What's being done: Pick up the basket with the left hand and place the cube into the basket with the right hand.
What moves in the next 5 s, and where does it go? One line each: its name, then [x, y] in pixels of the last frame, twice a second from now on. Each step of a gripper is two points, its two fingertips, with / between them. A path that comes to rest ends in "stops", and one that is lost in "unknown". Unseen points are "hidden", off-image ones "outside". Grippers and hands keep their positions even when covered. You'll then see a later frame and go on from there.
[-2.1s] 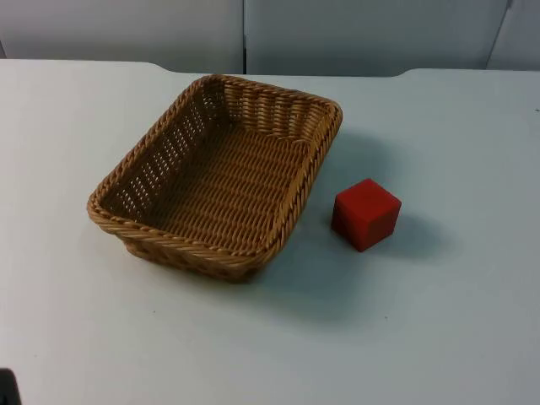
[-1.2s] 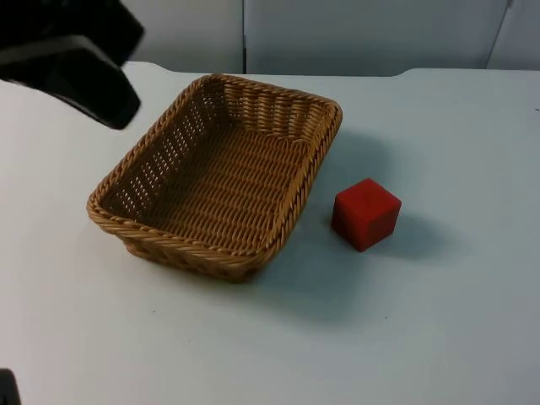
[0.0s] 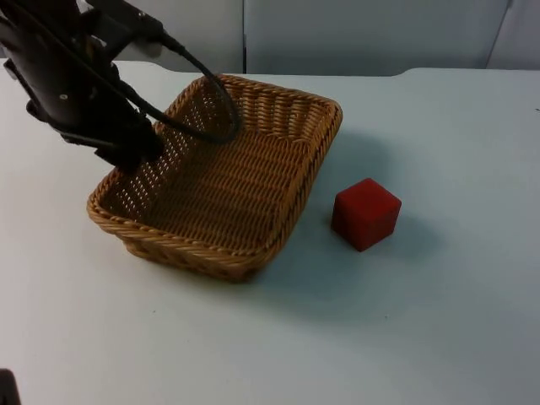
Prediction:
brown wicker basket: [216, 178] [219, 179] [214, 167] [203, 131] [201, 112] stops
robot's left gripper: [93, 144]/[133, 168] [128, 180]/[158, 193] [140, 184]/[151, 188] [106, 116]/[116, 117] [114, 101]/[124, 100] stops
robot's right gripper: outside outside outside outside outside outside outside outside outside outside [462, 124]/[518, 133]

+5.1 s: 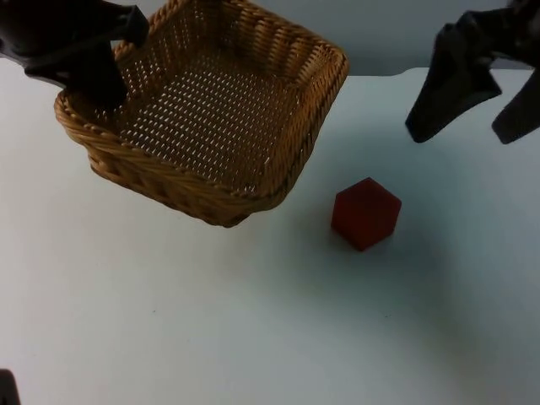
robot's right gripper: [430, 131]/[494, 135] [408, 198]/[470, 178] [372, 214]/[420, 177] [350, 230]/[396, 194] [336, 221]/[384, 187] [334, 221]/[382, 186] [332, 217]/[380, 183] [331, 217]/[380, 183] [331, 217]/[380, 184] [334, 221]/[384, 188] [342, 232]/[391, 197]

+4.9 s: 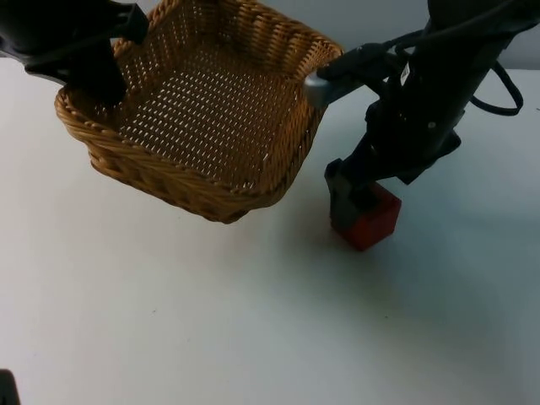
red cube: [366, 214] [366, 214] [366, 199] [378, 117] [366, 5] [262, 29] [253, 56] [254, 107] [255, 107] [256, 106] [260, 106]
robot's left gripper: [114, 96]/[124, 96] [113, 96]/[123, 96] [113, 95]/[123, 94] [113, 94]/[123, 94] [113, 94]/[123, 94] [113, 94]/[123, 94] [113, 93]/[123, 93] [113, 87]/[123, 87] stops
robot's right gripper: [342, 221]/[392, 186] [341, 244]/[389, 210] [350, 230]/[377, 212] [365, 134]/[394, 113] outside [245, 29]/[280, 33] [229, 28]/[277, 34] outside outside outside outside

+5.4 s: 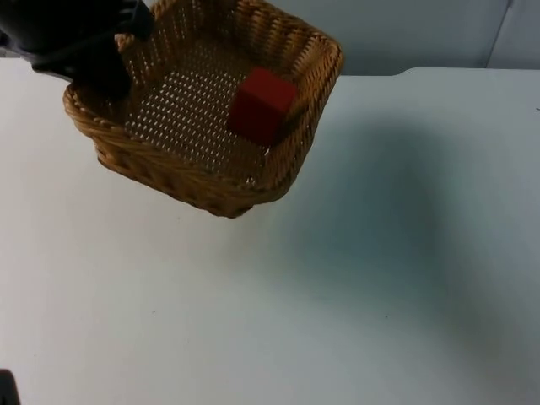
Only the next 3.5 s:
brown wicker basket: [204, 100] [215, 144] [226, 188] [229, 197] stops
red cube: [262, 106] [269, 148] [276, 189] [278, 197] stops
robot's left gripper: [120, 92]/[130, 91] [146, 179]/[154, 178] [129, 173]/[169, 174] outside outside stops

